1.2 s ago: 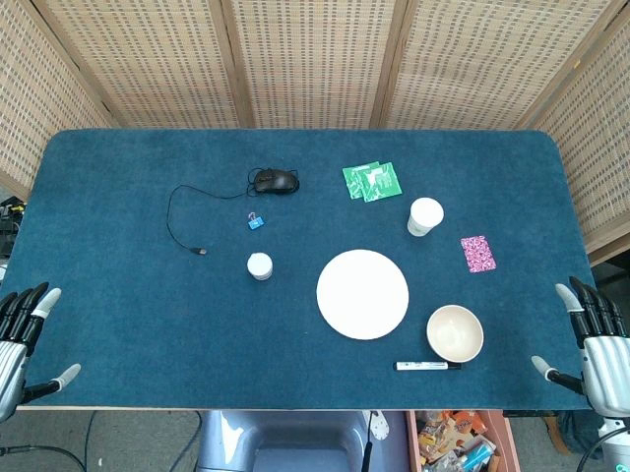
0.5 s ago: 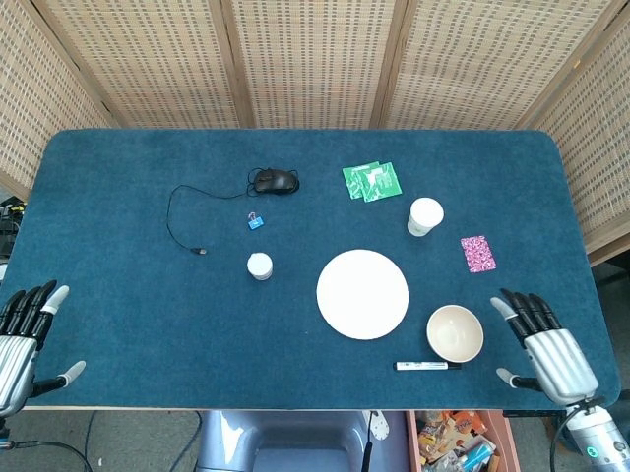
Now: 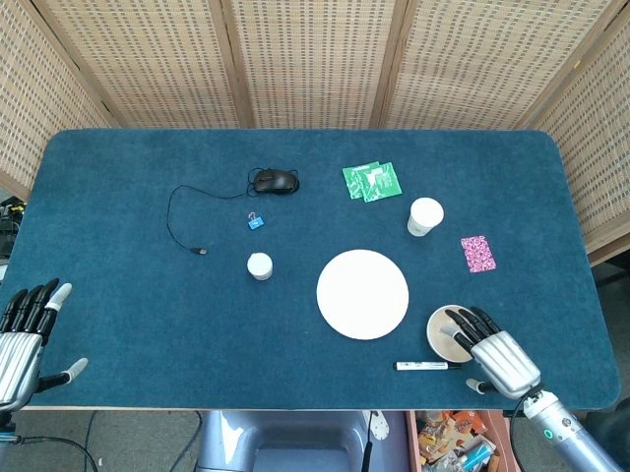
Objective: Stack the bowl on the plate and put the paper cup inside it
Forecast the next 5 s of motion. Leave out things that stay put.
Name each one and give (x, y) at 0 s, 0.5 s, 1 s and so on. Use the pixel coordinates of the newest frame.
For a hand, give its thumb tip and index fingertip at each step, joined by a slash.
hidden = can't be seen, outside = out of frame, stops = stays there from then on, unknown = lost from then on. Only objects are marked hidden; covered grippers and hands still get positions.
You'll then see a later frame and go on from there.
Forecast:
beige bowl: (455, 333) (451, 332) (436, 321) (406, 300) (356, 282) (347, 283) (353, 286) (361, 288) stops
left hand: (86, 360)/(70, 285) (85, 359)/(69, 284) (86, 358)/(71, 283) (86, 357)/(70, 281) (84, 354)/(67, 277) (83, 353)/(66, 277) (83, 353)/(65, 277) (84, 352)/(67, 277) (88, 348)/(70, 273) (89, 344)/(72, 270) (90, 341)/(74, 266)
right hand: (467, 381)/(442, 328) (462, 368)/(452, 339) (454, 348)/(448, 329) (428, 323)/(421, 307) (379, 301)/(368, 286) (368, 301)/(357, 285) (374, 307)/(356, 285) (392, 309)/(362, 274) (409, 255)/(387, 217) (418, 241)/(404, 205) (425, 239)/(418, 207)

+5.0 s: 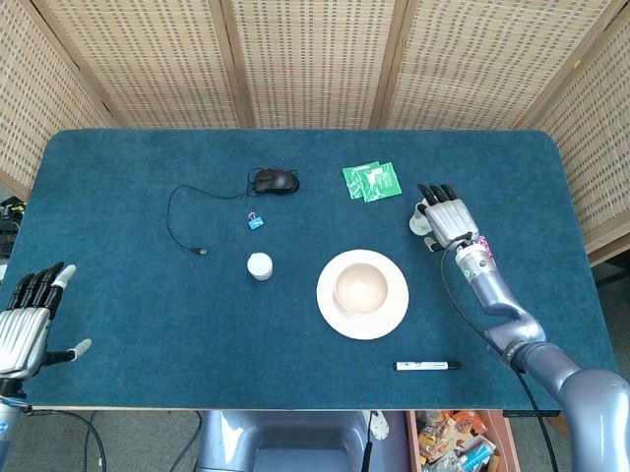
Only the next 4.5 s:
white paper cup: (426, 216) (424, 216) (424, 216) (418, 211) (406, 226) (376, 286) (369, 287) (366, 287) stops
left hand: (90, 341)/(74, 266) (92, 341)/(77, 267) (93, 342)/(79, 268) (91, 343)/(77, 268) (93, 345)/(81, 271) stops
right hand: (425, 239)/(418, 207) (424, 232)/(418, 202) (432, 240)/(425, 210) (426, 228)/(422, 205) (418, 245)/(409, 222) (391, 303)/(374, 285) (381, 302)/(364, 284) (377, 303)/(361, 286) (402, 308)/(380, 271) (433, 314)/(406, 252)

